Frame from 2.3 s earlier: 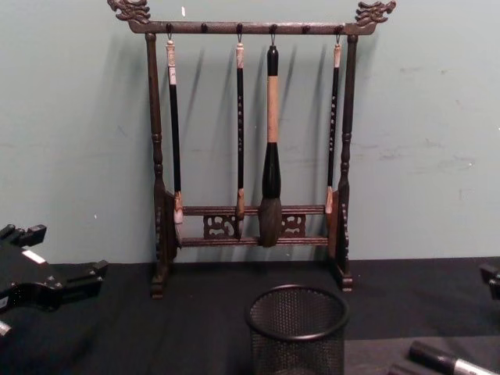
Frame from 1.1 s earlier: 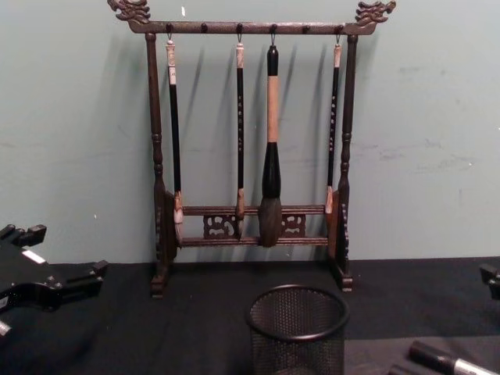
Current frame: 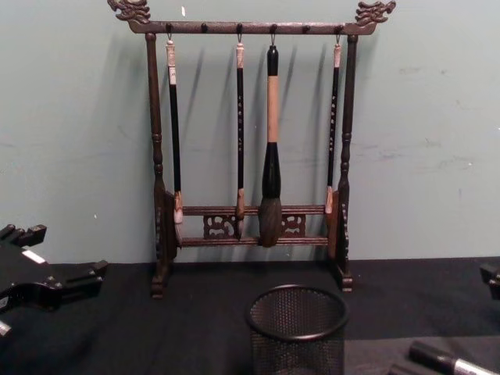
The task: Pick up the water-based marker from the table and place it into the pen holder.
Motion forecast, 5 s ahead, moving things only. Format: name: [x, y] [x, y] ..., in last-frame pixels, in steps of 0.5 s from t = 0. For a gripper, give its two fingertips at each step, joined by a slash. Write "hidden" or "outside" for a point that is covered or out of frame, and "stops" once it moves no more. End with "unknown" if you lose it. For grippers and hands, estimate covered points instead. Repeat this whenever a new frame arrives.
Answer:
black and silver marker: [408, 372] [408, 372] [408, 372] [408, 372] [408, 372] [408, 372] [408, 372] [408, 372] [408, 372] [408, 372] [384, 333]
robot's right gripper: [488, 272]/outside [485, 276]/outside [445, 306]/[483, 272] [419, 368]/[446, 325] outside/[432, 349] outside/[425, 361] outside/[427, 364] outside/[429, 367] outside/[429, 368] outside/[424, 373] outside

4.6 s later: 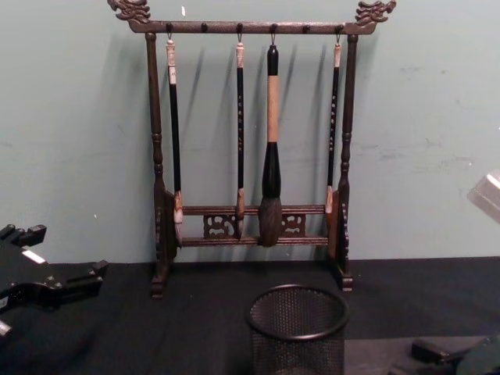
black and silver marker: [408, 372] [378, 323] [347, 274] [317, 226] [286, 251] [274, 261] [281, 332] stops
robot's right gripper: outside outside [380, 242]/[390, 235] [284, 188]/[296, 185] [242, 219]/[254, 215] [242, 226]/[254, 221] [227, 228]/[265, 214] [243, 218]/[290, 202] [357, 220]/[399, 200] [399, 310]/[433, 282] [405, 350]/[432, 316]

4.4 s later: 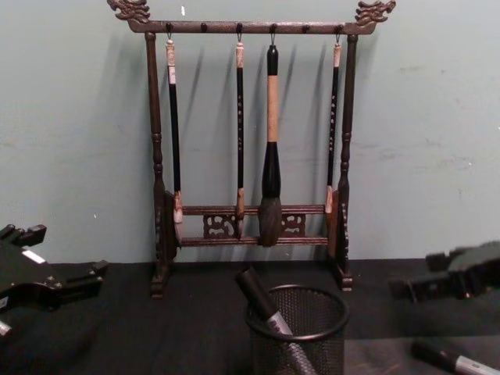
black and silver marker: [466, 366] [466, 366] [466, 366] [466, 366] [466, 366] [466, 366] [465, 367] [438, 322] [404, 265] [344, 209] [284, 228]
robot's right gripper: [394, 284]/[430, 259] [405, 349]/[432, 315] [412, 353]/[437, 318] [418, 365]/[441, 328] [419, 373]/[442, 335] [418, 373]/[442, 337] [422, 366]/[437, 343] [428, 358]/[434, 348] [390, 269]/[397, 262] [311, 165]/[321, 160] [249, 182]/[260, 178]

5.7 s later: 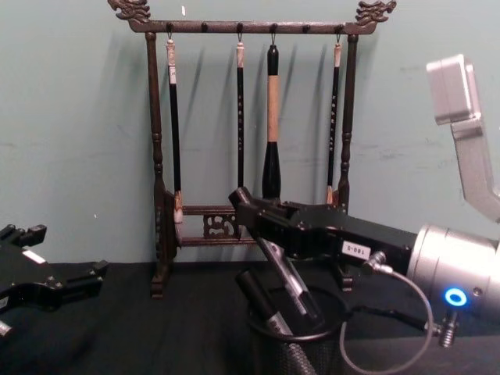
black and silver marker: [277, 257] [281, 267] [287, 327] stops
robot's right gripper: [242, 211]/[253, 206] [246, 223]/[256, 218] [239, 223]/[259, 215] [228, 227]/[269, 210] [318, 167]/[364, 157] [414, 219]/[466, 195] [421, 274]/[471, 241] stops

